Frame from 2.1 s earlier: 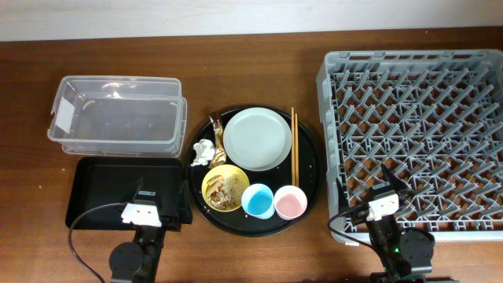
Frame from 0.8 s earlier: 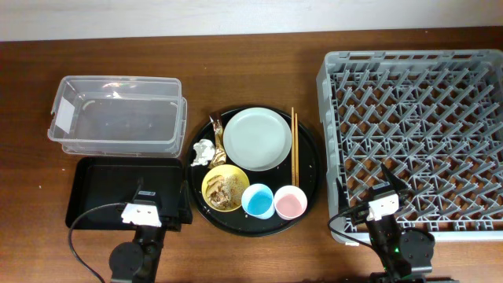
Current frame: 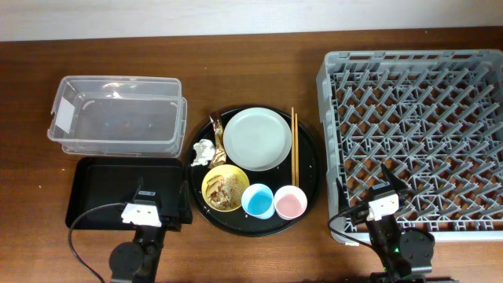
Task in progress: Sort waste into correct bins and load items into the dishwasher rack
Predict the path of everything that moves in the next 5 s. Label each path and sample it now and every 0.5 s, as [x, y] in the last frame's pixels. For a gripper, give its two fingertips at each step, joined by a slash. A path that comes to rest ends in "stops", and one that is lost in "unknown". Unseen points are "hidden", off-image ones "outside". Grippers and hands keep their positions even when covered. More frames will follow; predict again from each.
blue cup: [258, 201] [258, 201] [258, 201] [258, 201] [258, 201] [256, 192] [259, 159] [310, 171] [313, 168] [316, 165] [373, 176]
yellow bowl: [226, 188] [226, 188] [226, 188] [226, 188] [226, 188] [223, 187] [215, 182] stops
food scraps: [224, 191] [224, 191] [224, 191] [224, 191] [224, 191] [222, 190] [215, 186] stops
robot's left gripper: [142, 178]/[183, 182] [142, 178]/[183, 182] [163, 173]/[203, 192] [166, 137]/[209, 152] [237, 185]/[254, 192] [243, 192]/[243, 192] [254, 147]/[254, 147] [286, 158]/[286, 158] [290, 157]/[290, 157] [295, 151]/[296, 152] [257, 121]/[264, 137]
robot's right gripper: [339, 179]/[380, 166] [339, 179]/[380, 166] [318, 201]/[352, 172] [328, 193]/[361, 168] [356, 178]/[395, 187] [356, 180]/[395, 189] [341, 181]/[377, 178] [319, 208]/[328, 173] [319, 212]/[323, 176] [318, 202]/[320, 177] [428, 186]/[449, 201]

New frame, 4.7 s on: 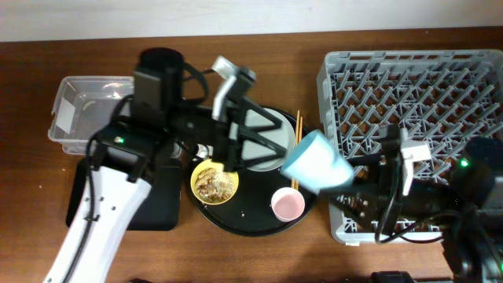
blue cup: [317, 164] [411, 184] hidden hidden hidden hidden [426, 188] stops
pink cup: [288, 204] [288, 204] [288, 204] [288, 204] [292, 181] [302, 153] [326, 169] [410, 185] [477, 198] stops
robot's left gripper: [281, 126]/[285, 153] [256, 125]/[264, 139] [256, 125]/[264, 139] [245, 177]/[284, 194] [268, 203]/[268, 203] [291, 151]/[291, 151] [291, 138]/[303, 158] [246, 151]/[274, 158] [191, 135]/[235, 153] [152, 151]/[203, 166] [152, 152]/[203, 167]
robot's right gripper: [323, 188]/[329, 169] [439, 186]/[458, 202] [415, 165]/[448, 193] [393, 181]/[434, 198] [383, 188]/[426, 205] [334, 193]/[340, 161] [327, 180]/[331, 167] [482, 181]/[491, 200] [388, 156]/[422, 161] [363, 186]/[409, 175] [357, 200]/[403, 175]

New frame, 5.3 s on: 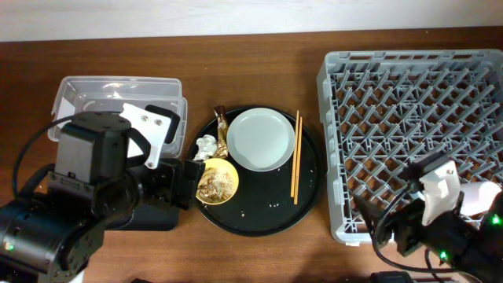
wooden chopstick: [295, 154] [295, 154] [296, 155] [299, 156] [299, 156] [309, 137] [324, 110] hidden hidden hidden hidden
wooden chopstick: [299, 160] [299, 160] [301, 160] [325, 143] [355, 119] hidden hidden hidden hidden hidden hidden
pale grey plate: [261, 139] [261, 139] [261, 139] [261, 139] [261, 139] [261, 139] [261, 139] [261, 139] [259, 150] [332, 110] [394, 106]
robot's right gripper: [355, 197]/[400, 170] [274, 174]/[303, 174] [300, 182]/[302, 183] [355, 143]/[355, 143] [327, 156]/[347, 154] [299, 181]/[305, 180] [352, 151]/[352, 151] [281, 156]/[299, 160] [288, 159]/[294, 162] [381, 121]/[381, 121] [453, 93]/[454, 93]

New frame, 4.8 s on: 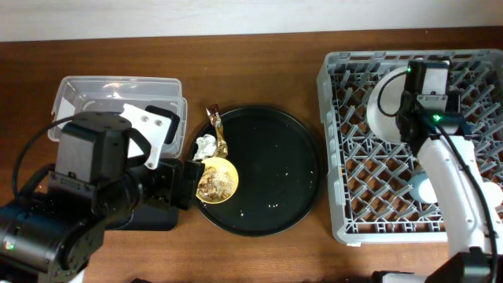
yellow bowl: [215, 182] [215, 182] [215, 182] [215, 182] [215, 182] [215, 182] [214, 183] [213, 185] [211, 187] [162, 182] [160, 181]
food scraps: [215, 186] [215, 186] [215, 186] [215, 186] [215, 186] [215, 186] [214, 186] [212, 189] [211, 191] [147, 205] [150, 203]
robot's left gripper: [152, 152]/[202, 168] [152, 152]/[202, 168] [152, 153]/[202, 168] [153, 150]/[203, 166] [180, 149]/[225, 164] [180, 150]/[225, 165] [181, 150]/[226, 165] [223, 176]/[257, 180] [235, 188]/[235, 188] [170, 177]/[170, 177] [163, 170]/[163, 170]
robot's right gripper: [445, 103]/[445, 103] [426, 91]/[428, 91] [243, 178]/[261, 175] [307, 163]/[330, 157] [312, 183]/[352, 171] [372, 179]/[422, 172] [345, 176]/[387, 167] stops

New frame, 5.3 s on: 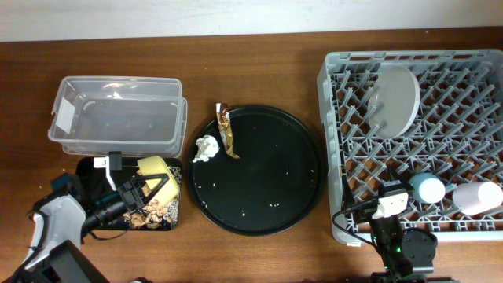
yellow bowl: [159, 180] [273, 95] [318, 105] [343, 111] stops
gold wrapper: [226, 130] [226, 130] [226, 130] [226, 130] [202, 127] [154, 119] [149, 118] stops
crumpled white napkin: [206, 148] [206, 148] hidden hidden [206, 148] [206, 148] hidden [136, 137] stops
robot's left gripper: [166, 176]/[166, 176] [283, 107]/[283, 107] [363, 113]/[364, 113] [265, 124]/[290, 108] [231, 143]/[231, 143] [131, 116]/[166, 99] [207, 157]/[207, 157] [119, 129]/[159, 117] [83, 150]/[141, 142] [127, 174]/[171, 173] [134, 180]/[175, 179]

